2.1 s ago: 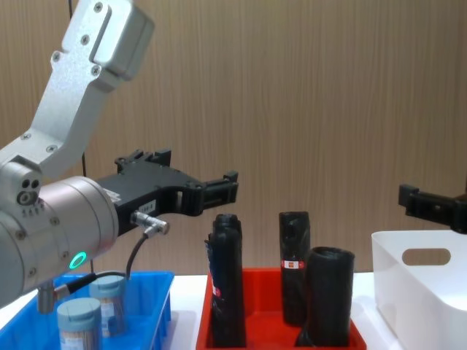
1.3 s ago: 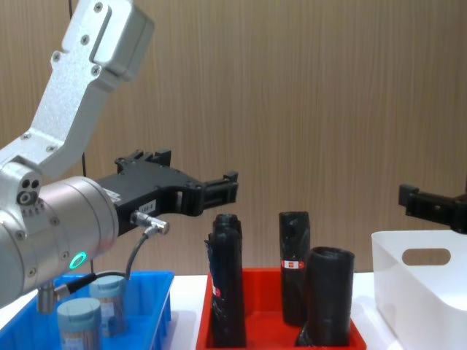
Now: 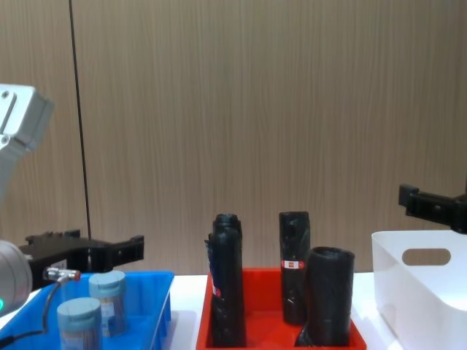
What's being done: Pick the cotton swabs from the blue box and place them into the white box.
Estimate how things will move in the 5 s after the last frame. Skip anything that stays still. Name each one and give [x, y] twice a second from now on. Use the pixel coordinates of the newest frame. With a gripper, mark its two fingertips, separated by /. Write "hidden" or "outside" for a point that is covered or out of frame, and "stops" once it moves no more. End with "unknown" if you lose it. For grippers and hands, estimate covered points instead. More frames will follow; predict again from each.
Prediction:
cotton swab jar with blue lid: [80, 332] [80, 332] [80, 332] [80, 332] [80, 332] [80, 332] [84, 331] [87, 320] [103, 281] [131, 242] [168, 222]
left gripper: [140, 247]/[76, 239] [120, 265]/[56, 260] [106, 275]/[45, 272] [103, 289]/[45, 285] [109, 298]/[56, 296] [118, 307]/[67, 303] [117, 312]/[78, 309] [115, 300]/[80, 297] [128, 260]/[92, 257] [153, 221]/[116, 217] [187, 197]/[151, 195]

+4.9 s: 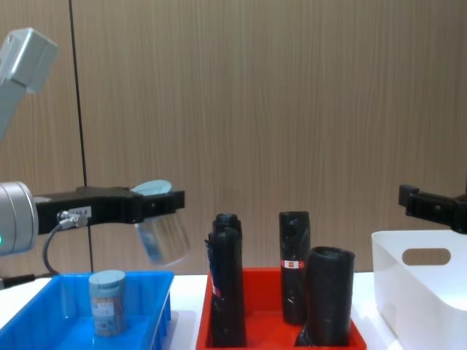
cotton swab jar with blue lid: [161, 223] [199, 216] [229, 228] [230, 232] stops
left gripper: [180, 199]/[144, 197] [216, 189]/[182, 186] [244, 198]/[213, 195] [244, 203]/[213, 199] stops
right gripper: [404, 195]/[466, 183] [404, 195]/[466, 183] [404, 195]/[466, 183] [404, 195]/[466, 183] [388, 201]/[452, 182] [359, 219]/[414, 190] [321, 241]/[365, 203] [277, 252]/[313, 209] [246, 252]/[280, 209] [224, 259]/[259, 216] [213, 269]/[252, 224]

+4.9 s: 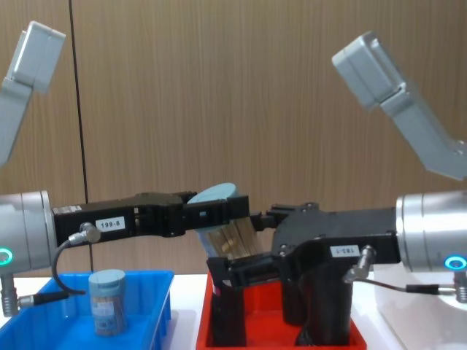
cotton swab jar with blue lid: [229, 234] [229, 234] [230, 235] [230, 236] [241, 231] [292, 209] [370, 176] [423, 181] [449, 213] [451, 279] [452, 306]
left gripper: [244, 206]/[212, 201] [244, 206]/[212, 201] [245, 207]/[212, 200] [247, 208]/[211, 199] [248, 209]/[211, 198] [248, 209]/[211, 198] [248, 209]/[211, 198] [248, 209]/[211, 198] [248, 209]/[211, 198] [248, 209]/[211, 198] [251, 213]/[210, 201]
right gripper: [213, 268]/[252, 223] [211, 274]/[254, 228] [213, 275]/[255, 233] [215, 276]/[255, 237] [226, 270]/[266, 234] [279, 242]/[316, 212] [356, 205]/[396, 182] [409, 209]/[449, 189] [436, 239]/[466, 222] [443, 249]/[466, 231] [441, 251]/[466, 232]

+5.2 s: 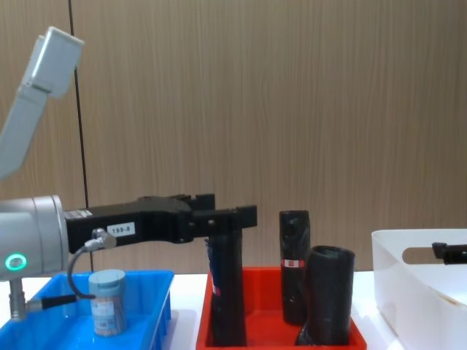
left gripper: [252, 216]/[209, 203] [255, 219]/[206, 202] [253, 215]/[197, 195] [246, 204]/[185, 182] [239, 193]/[174, 168] [234, 186]/[167, 160] stops
right gripper: [437, 250]/[466, 231] [421, 241]/[466, 220] [409, 228]/[464, 209] [404, 212]/[464, 195] [404, 201]/[466, 188] [404, 196]/[466, 184] [399, 201]/[462, 189] [377, 223]/[435, 211] [349, 250]/[400, 237] [338, 262]/[385, 249] [326, 274]/[371, 261]

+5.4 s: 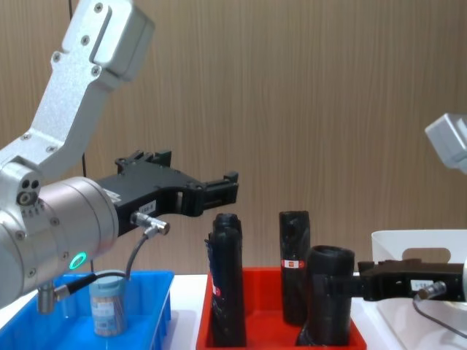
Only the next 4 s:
black trash bag roll: [328, 300] [329, 299] [323, 289] [341, 222] [390, 213] [440, 205] [463, 242] [466, 303] hidden
right gripper: [317, 284]/[359, 271] [313, 281]/[343, 272] [310, 258]/[340, 252] [333, 180]/[362, 174] [385, 169]/[406, 165] [437, 159]/[449, 155] outside outside [466, 218]/[466, 211]

